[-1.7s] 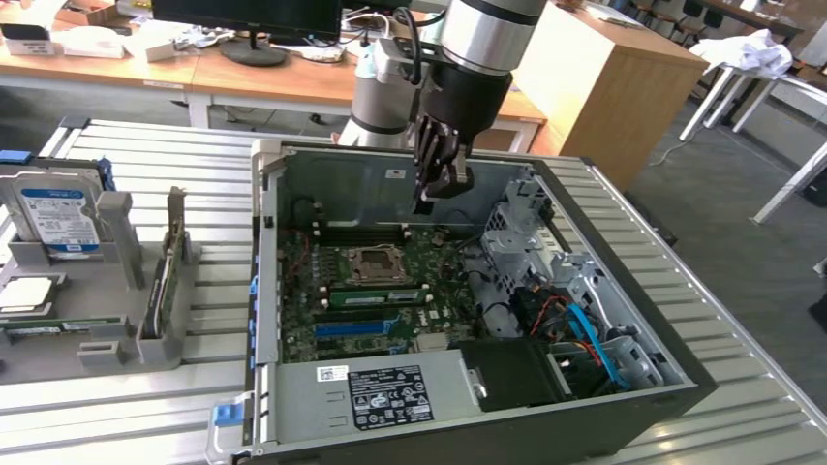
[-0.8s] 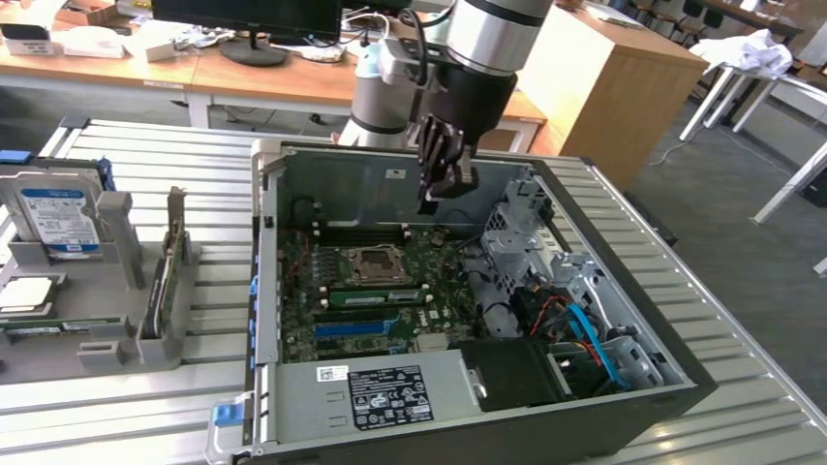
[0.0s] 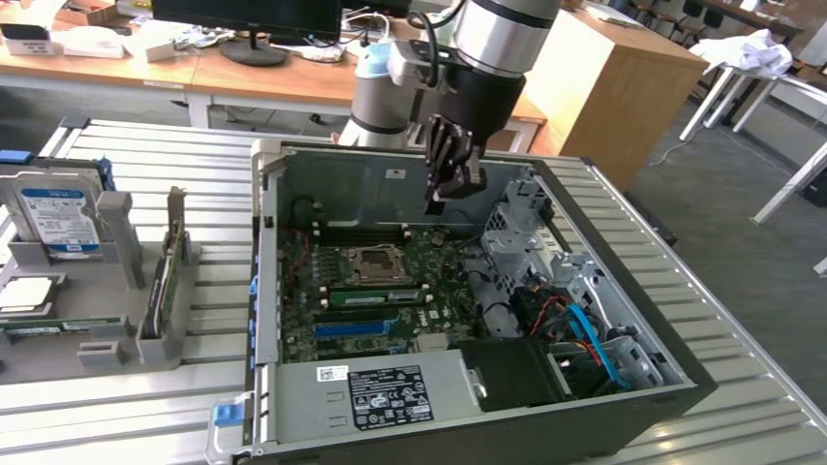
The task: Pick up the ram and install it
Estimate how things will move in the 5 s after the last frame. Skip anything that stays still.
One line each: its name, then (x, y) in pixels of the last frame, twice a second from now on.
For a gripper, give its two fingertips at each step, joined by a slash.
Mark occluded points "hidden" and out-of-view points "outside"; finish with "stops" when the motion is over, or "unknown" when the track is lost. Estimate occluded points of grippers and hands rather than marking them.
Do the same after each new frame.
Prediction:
gripper: (431, 212)/(431, 212) (437, 212)/(437, 213) (440, 213)/(440, 213) (441, 213)/(441, 213) (444, 213)/(444, 213) (445, 213)/(445, 213) (444, 216)/(444, 216) (442, 221)/(442, 221) (440, 227)/(440, 227) (438, 232)/(438, 232) (437, 238)/(437, 238)

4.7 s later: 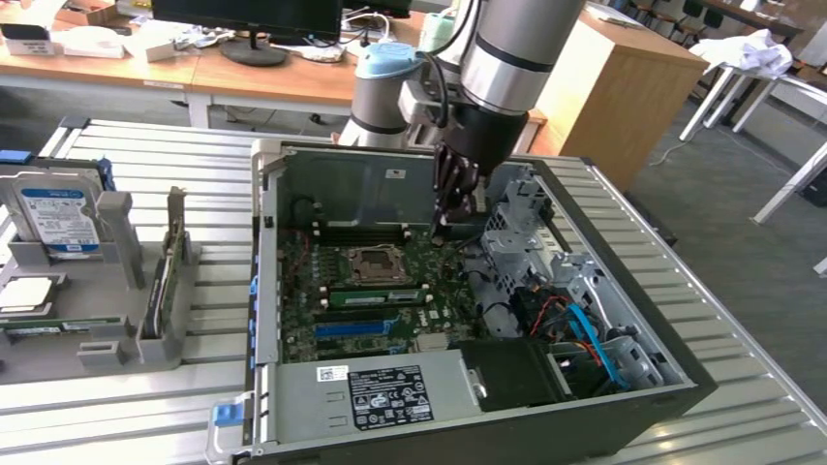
gripper: (438, 234)/(438, 235) (436, 240)/(436, 240) (434, 245)/(434, 245) (433, 249)/(433, 250) (431, 253)/(431, 254) (430, 258)/(430, 258) (428, 262)/(429, 263) (427, 267)/(427, 267) stops

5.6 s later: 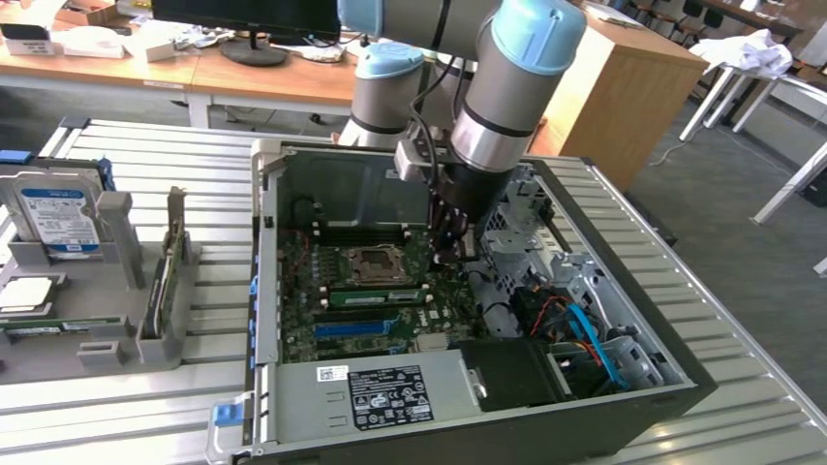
gripper: (432, 271)/(432, 271) (431, 273)/(431, 274) (430, 277)/(430, 277) (429, 280)/(429, 281) stops

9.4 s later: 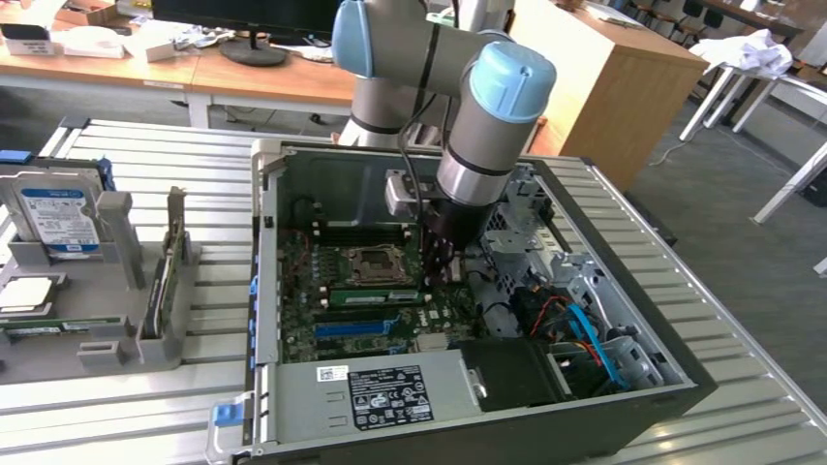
gripper: (424, 292)/(424, 292) (424, 292)/(424, 292) (423, 293)/(424, 293) (424, 292)/(424, 292) (425, 287)/(426, 287) (427, 281)/(428, 281) (428, 278)/(429, 279) (428, 278)/(428, 279) (423, 278)/(423, 278) (415, 277)/(415, 277) (405, 277)/(406, 277)

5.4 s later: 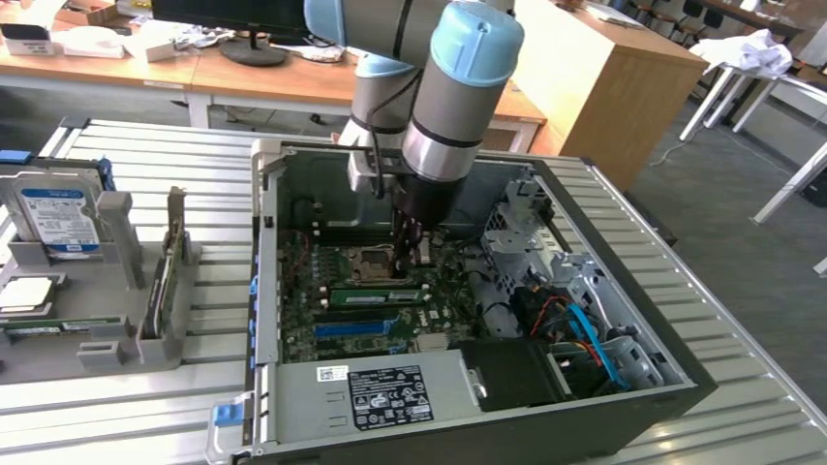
gripper: (396, 277)/(397, 277) (387, 277)/(387, 277) (381, 277)/(381, 277) (373, 277)/(373, 278) (366, 277)/(366, 278) stops

